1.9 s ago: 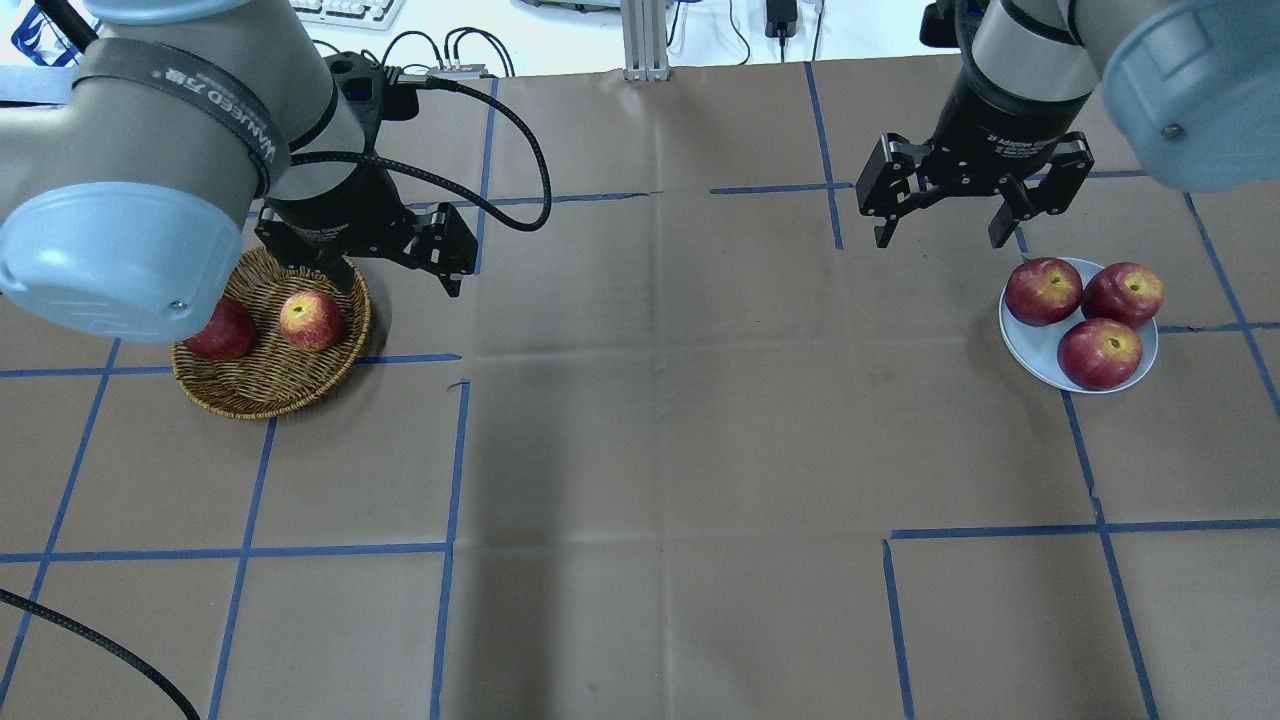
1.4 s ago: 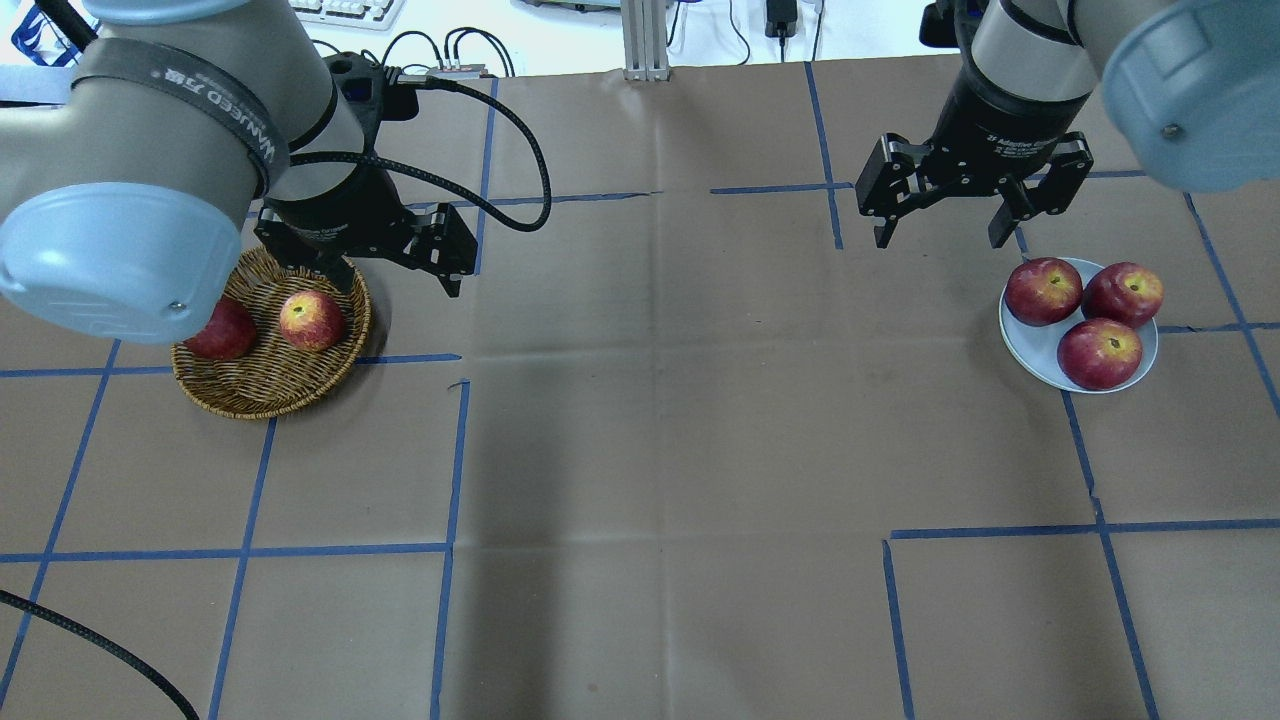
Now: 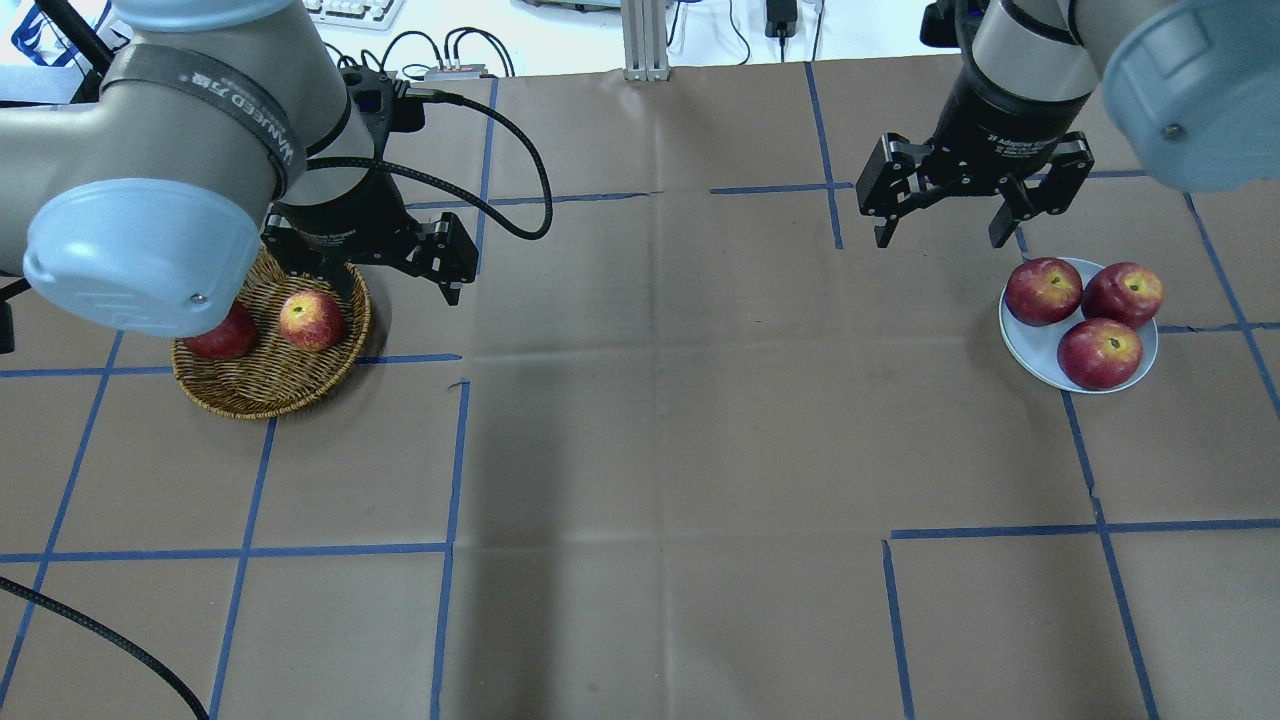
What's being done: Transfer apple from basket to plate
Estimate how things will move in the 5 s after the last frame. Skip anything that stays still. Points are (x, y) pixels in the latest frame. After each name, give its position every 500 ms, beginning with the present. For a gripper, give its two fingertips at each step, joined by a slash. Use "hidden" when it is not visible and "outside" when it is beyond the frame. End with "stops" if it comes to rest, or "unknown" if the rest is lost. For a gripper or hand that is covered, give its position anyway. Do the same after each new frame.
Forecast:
red-yellow apple: (310, 320) (310, 320) (310, 320) (310, 320) (310, 320) (310, 320) (298, 318) (299, 286) (480, 307) (620, 337) (659, 343)
robot's left gripper: (355, 292)/(451, 296) (354, 274)/(438, 282) (294, 268)/(365, 278) (283, 295)/(347, 303) (293, 312)/(354, 319) (294, 318)/(350, 325) (294, 316)/(331, 321) (310, 269)/(349, 273) (491, 295)/(530, 303) (624, 331)/(664, 339) (640, 334)/(681, 343)

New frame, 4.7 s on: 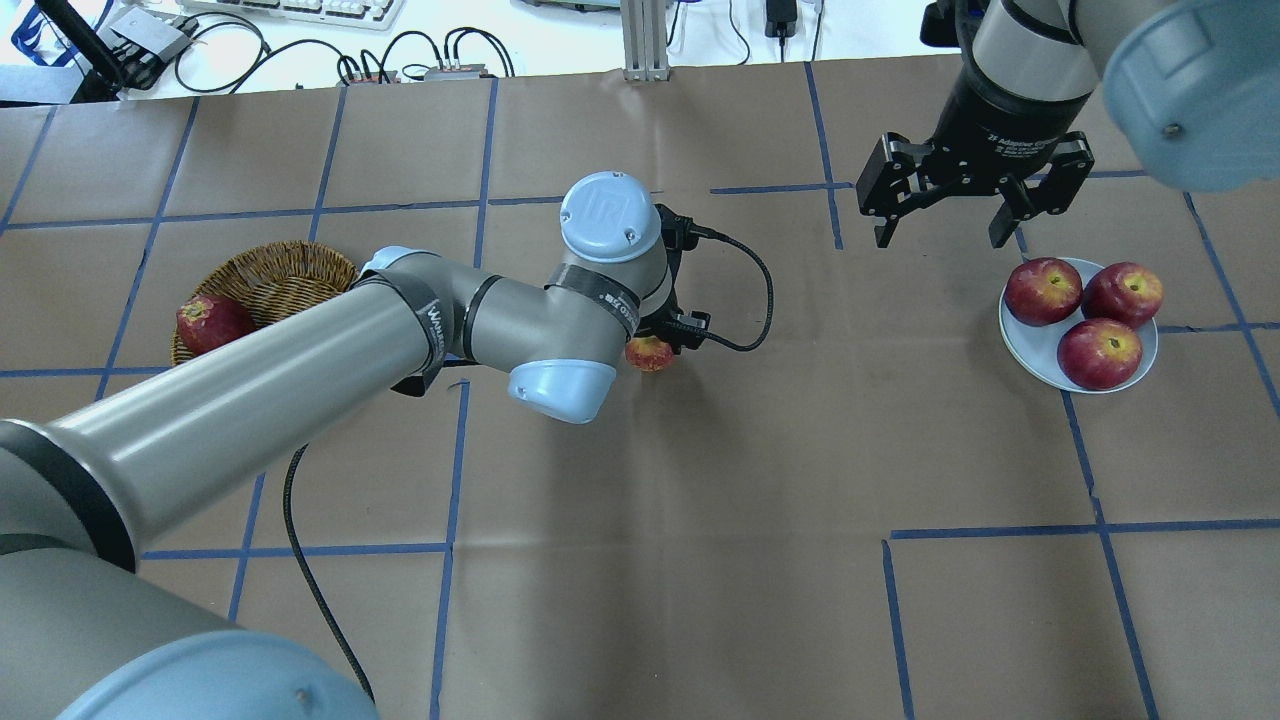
robot's left gripper: (635, 334)/(674, 342) (640, 335)/(683, 344) (627, 321)/(692, 335) (560, 236)/(634, 248) (396, 212)/(486, 215) (330, 242)/(428, 241) (318, 237)/(419, 235) stops
robot's right gripper: (884, 238)/(990, 240) (884, 238)/(989, 239) (884, 238)/(989, 239) (883, 239)/(988, 240) (880, 231)/(985, 232) (796, 217)/(897, 223) (673, 236)/(761, 245) (620, 284)/(697, 290) (627, 324)/(698, 322) (632, 341)/(702, 338) (641, 340)/(692, 337)

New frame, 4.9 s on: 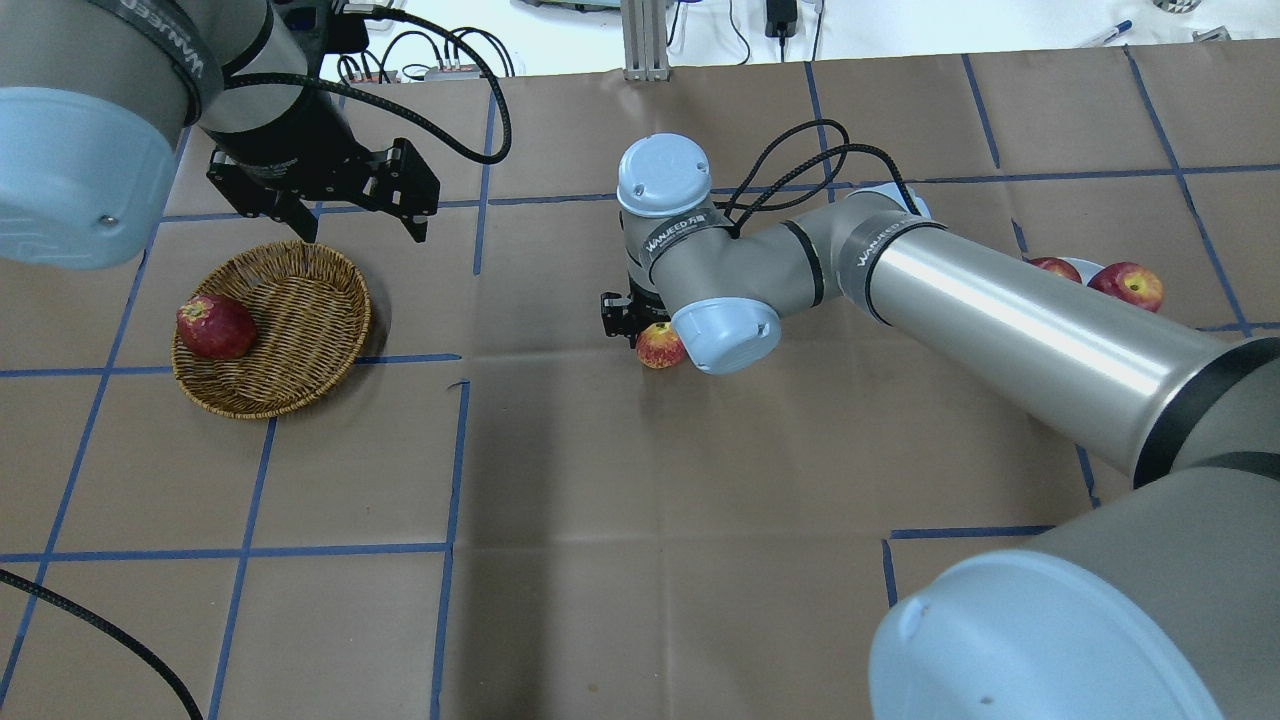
red-yellow apple: (662, 340) (667, 307) (762, 233) (894, 229) (1032, 243) (1160, 258) (1138, 281) (1125, 284) (1121, 286) stops
robot's right gripper: (638, 340)/(695, 337) (647, 311)/(687, 309) (725, 233)/(772, 235) (957, 176)/(1010, 178) (1124, 216)/(1177, 216) (1131, 267)/(1179, 266) (1114, 280)/(1161, 279) (1103, 284)/(1152, 282) (1105, 240)/(1189, 236) (1088, 197)/(1185, 192) (949, 224)/(1053, 214)

